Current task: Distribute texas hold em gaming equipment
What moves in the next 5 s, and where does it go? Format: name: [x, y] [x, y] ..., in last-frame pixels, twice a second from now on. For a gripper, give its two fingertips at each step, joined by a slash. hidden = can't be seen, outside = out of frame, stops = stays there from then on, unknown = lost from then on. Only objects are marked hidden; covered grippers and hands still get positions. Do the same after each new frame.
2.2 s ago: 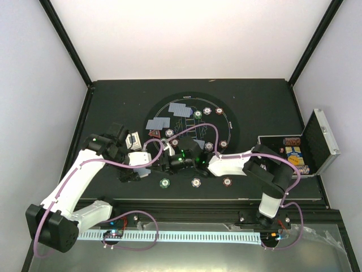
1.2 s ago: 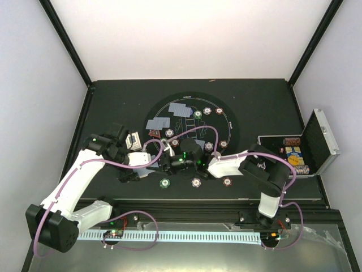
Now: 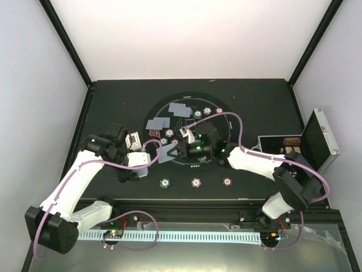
six of hearts card: [167, 153] [176, 120] hidden hidden hidden hidden [180, 131] [180, 132] [180, 132] [181, 131] [182, 130]
robot's right gripper: [168, 154]/[168, 154] [190, 115]/[190, 115] [193, 122]/[193, 122] [189, 127]/[189, 127] [180, 125]/[181, 122] [181, 136]/[188, 120] [180, 137]/[190, 123] [179, 143]/[189, 131] [182, 142]/[192, 131] [185, 135]/[196, 124] [186, 142]/[197, 131]

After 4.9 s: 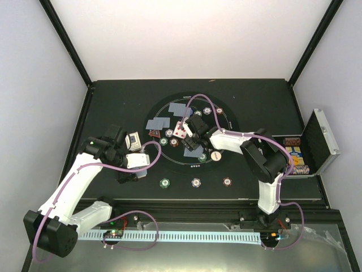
pair of blue-backed cards: [194, 148] [194, 148] [194, 148] [194, 148] [194, 148] [194, 149] [194, 151] [195, 153] stops
robot's right gripper: [186, 142]/[198, 131] [182, 140]/[193, 129] [182, 140]/[194, 129] [185, 135]/[196, 125] [192, 137]/[204, 129] [194, 141]/[205, 133] [194, 148]/[205, 141] [195, 134]/[206, 128] [196, 143]/[207, 138] [197, 146]/[209, 141] [173, 128]/[187, 126]

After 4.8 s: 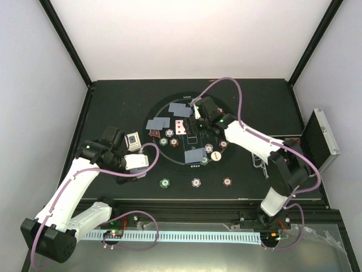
red-suit playing card: [137, 169] [138, 169] [138, 169] [138, 169] [139, 169] [142, 169] [144, 169] [151, 165] [166, 155] [191, 121] hidden
robot's right gripper: [184, 125]/[200, 120] [158, 161]/[167, 162] [142, 168]/[149, 171] [135, 169]/[141, 173] [138, 168]/[142, 171] [143, 167]/[146, 168] [147, 166]/[148, 166] [153, 165]/[153, 165] [168, 155]/[168, 155] [196, 120]/[196, 120] [193, 125]/[193, 125]

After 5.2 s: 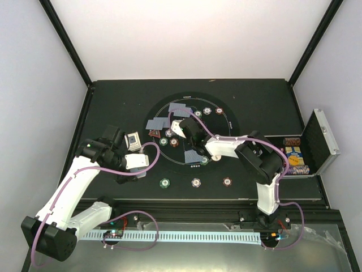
robot's right gripper: [190, 125]/[190, 125] [189, 139]/[191, 130] [189, 135]/[194, 126] [191, 143]/[197, 136] [189, 142]/[195, 136] [189, 135]/[196, 129] [179, 129]/[191, 124] [151, 170]/[159, 171] [140, 169]/[145, 171] [134, 170]/[138, 173] [141, 167]/[144, 170]

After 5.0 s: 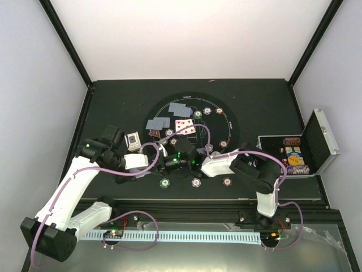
three of hearts card: [141, 168] [146, 166] [154, 157] [176, 122] hidden hidden hidden hidden [191, 132] stops
robot's right gripper: [140, 168]/[143, 170] [146, 167]/[146, 167] [155, 162]/[155, 162] [184, 116]/[184, 116] [198, 119]/[198, 119] [193, 125]/[193, 125] [191, 135]/[192, 130] [189, 137]/[196, 125] [190, 103]/[207, 98] [159, 155]/[170, 153] [143, 168]/[152, 169]

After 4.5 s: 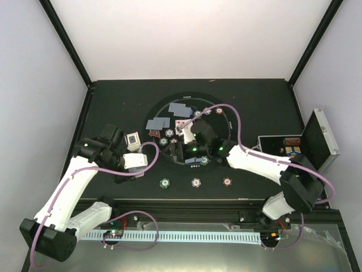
blue-backed playing card: [136, 168] [135, 168] [135, 168] [135, 168] [135, 168] [136, 168] [138, 167] [138, 167] [139, 167] [142, 166] [151, 162]
robot's right gripper: [161, 153]/[173, 152] [143, 168]/[152, 169] [145, 168]/[153, 169] [143, 164]/[150, 166] [135, 167]/[141, 170] [133, 166]/[137, 169] [140, 166]/[142, 167] [137, 169]/[141, 171] [142, 166]/[145, 167] [147, 165]/[147, 165] [155, 163]/[155, 163]

